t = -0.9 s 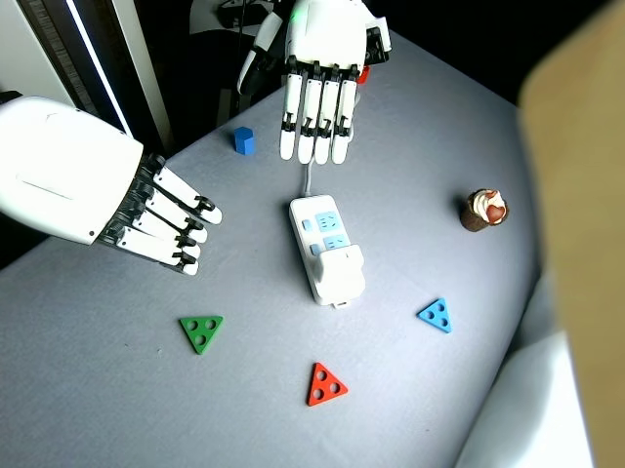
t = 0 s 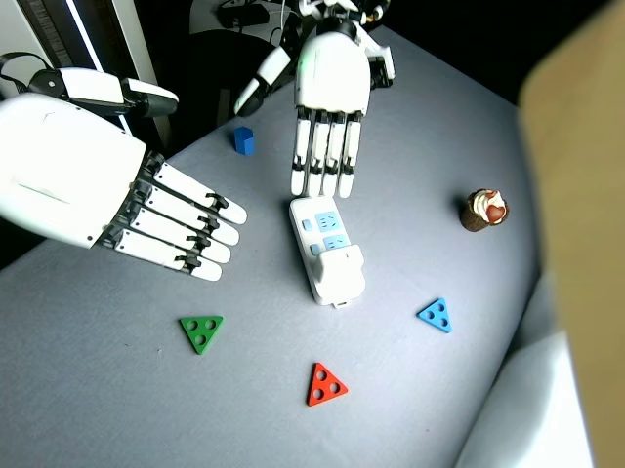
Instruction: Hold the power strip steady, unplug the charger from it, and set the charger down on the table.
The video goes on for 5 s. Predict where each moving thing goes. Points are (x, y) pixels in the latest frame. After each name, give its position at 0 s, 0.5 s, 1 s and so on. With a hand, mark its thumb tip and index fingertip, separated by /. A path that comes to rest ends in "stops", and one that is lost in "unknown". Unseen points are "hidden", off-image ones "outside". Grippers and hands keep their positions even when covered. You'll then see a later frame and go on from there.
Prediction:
left hand: (175, 101)/(242, 217) (206, 156)/(288, 244) (237, 202)/(329, 267) (270, 218)/(346, 270) (288, 228)/(360, 279) (305, 238)/(374, 287) (321, 248)/(387, 290) (320, 254)/(362, 285) (321, 257)/(355, 278) (316, 253)/(352, 273) (302, 252)/(338, 266)
right hand: (238, 112)/(297, 192) (239, 132)/(295, 209) (240, 150)/(293, 223) (241, 156)/(295, 227) (241, 157)/(295, 229) (241, 159)/(295, 231) stops

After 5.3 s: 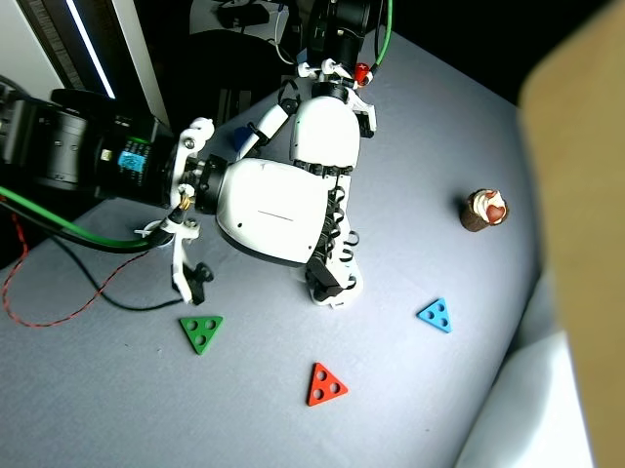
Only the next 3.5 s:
white charger: (309, 261) (276, 274) (260, 281) (255, 280) (255, 277) stops
left hand: (294, 252)/(330, 261) (260, 268)/(298, 272) (241, 275)/(289, 277) (223, 265)/(283, 267) (193, 245)/(260, 245) (163, 225)/(238, 222) (146, 200)/(223, 194) (136, 172)/(213, 162)
right hand: (238, 162)/(294, 234) (239, 163)/(294, 234) (239, 162)/(294, 234) (241, 160)/(296, 233) (244, 155)/(302, 230) (248, 149)/(307, 227) (248, 136)/(314, 218) (245, 118)/(321, 204)

